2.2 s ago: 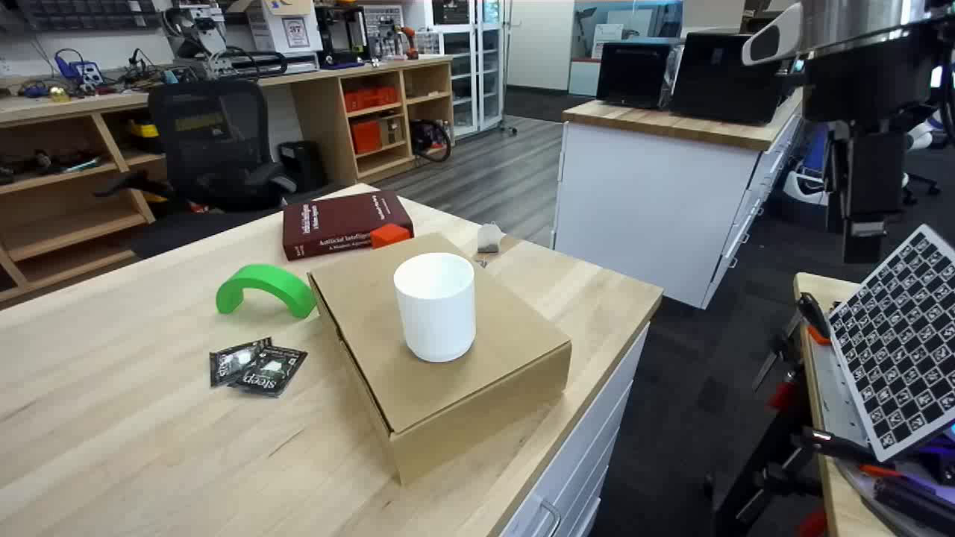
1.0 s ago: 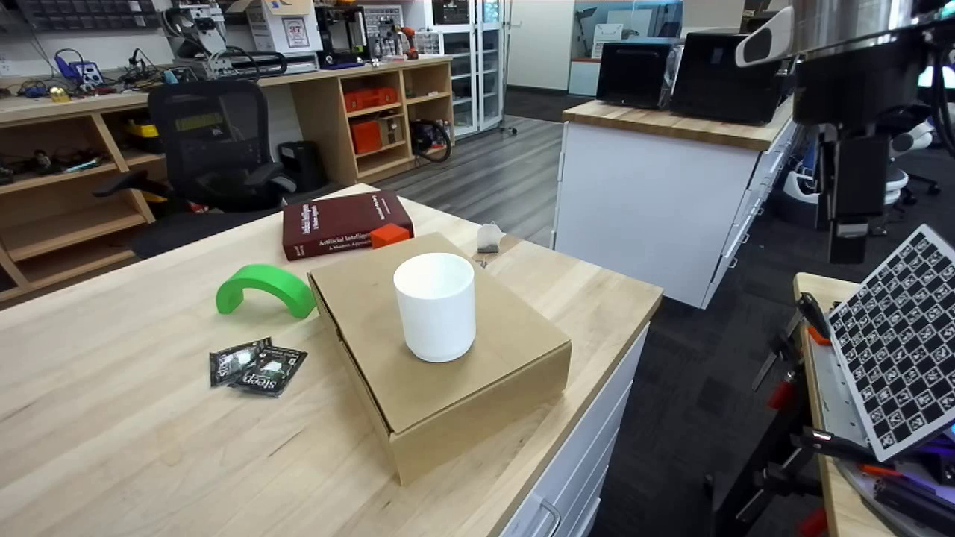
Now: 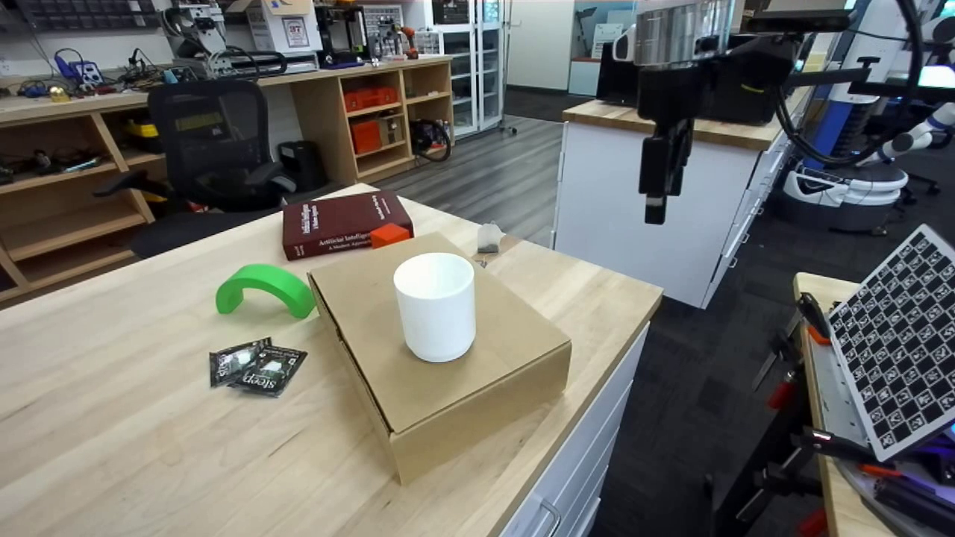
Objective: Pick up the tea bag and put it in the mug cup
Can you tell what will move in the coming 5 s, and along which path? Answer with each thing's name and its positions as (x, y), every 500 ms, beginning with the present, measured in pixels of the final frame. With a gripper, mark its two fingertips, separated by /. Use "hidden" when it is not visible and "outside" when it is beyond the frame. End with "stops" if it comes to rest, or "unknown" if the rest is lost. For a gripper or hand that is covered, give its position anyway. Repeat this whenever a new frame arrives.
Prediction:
gripper: (669, 197)/(654, 223) (608, 202)/(587, 226) (570, 194)/(546, 216) (563, 183)/(548, 204) (569, 187)/(569, 207) (557, 188)/(557, 208) (539, 211)/(538, 232) (504, 191)/(505, 213) (514, 200)/(519, 221) (513, 229)/(518, 251) (500, 225)/(506, 247)

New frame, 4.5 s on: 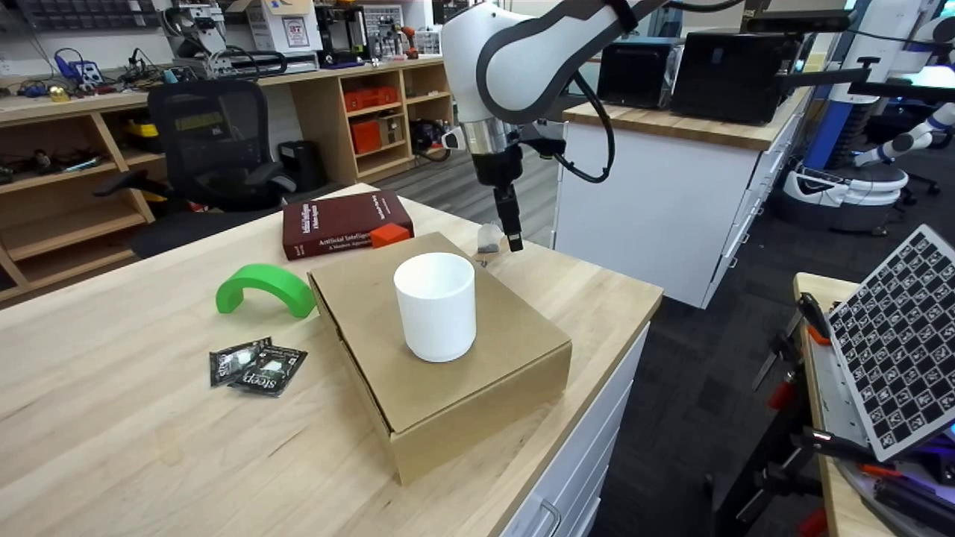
white tea bag: (488, 239) (488, 239) (488, 239) (488, 239) (488, 239) (488, 239) (488, 239) (485, 240) (477, 245) (468, 249) (459, 243)
gripper: (512, 229)/(517, 252) (499, 225)/(505, 247) (495, 219)/(502, 242) (488, 217)/(496, 240) (490, 215)/(498, 237) (491, 214)/(501, 236) (494, 223)/(500, 236) (497, 231)/(498, 232) (498, 232)/(499, 232) (483, 242)/(483, 243) (460, 220)/(460, 221)

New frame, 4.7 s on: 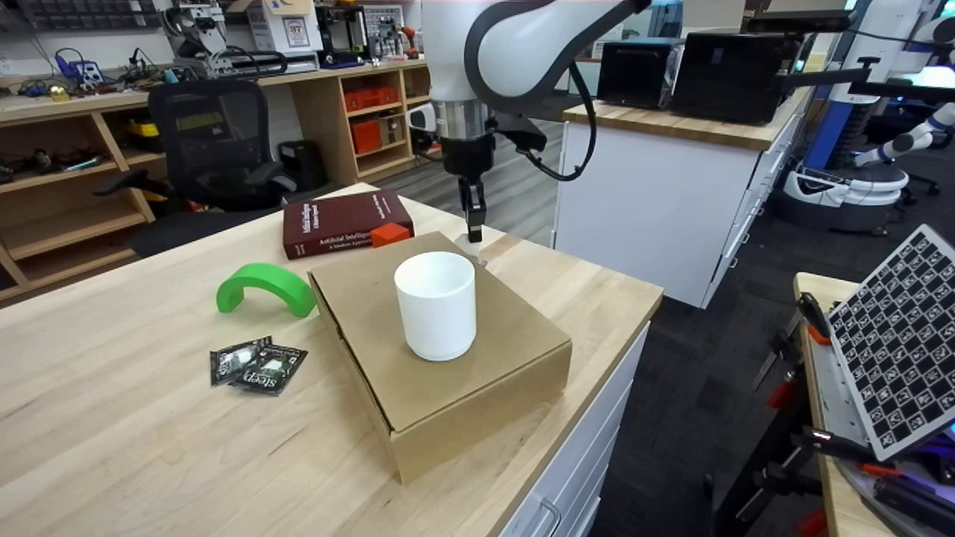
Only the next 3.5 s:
white tea bag: (466, 251) (456, 239) (446, 228) (436, 220) (420, 223) (401, 227) (429, 244) hidden
gripper: (475, 242)/(475, 243) (454, 205)/(454, 206) (449, 194)/(450, 195) (446, 209)/(446, 210) (430, 210)/(431, 212) (410, 209)/(410, 210) (440, 228)/(441, 230) (445, 213)/(450, 226)

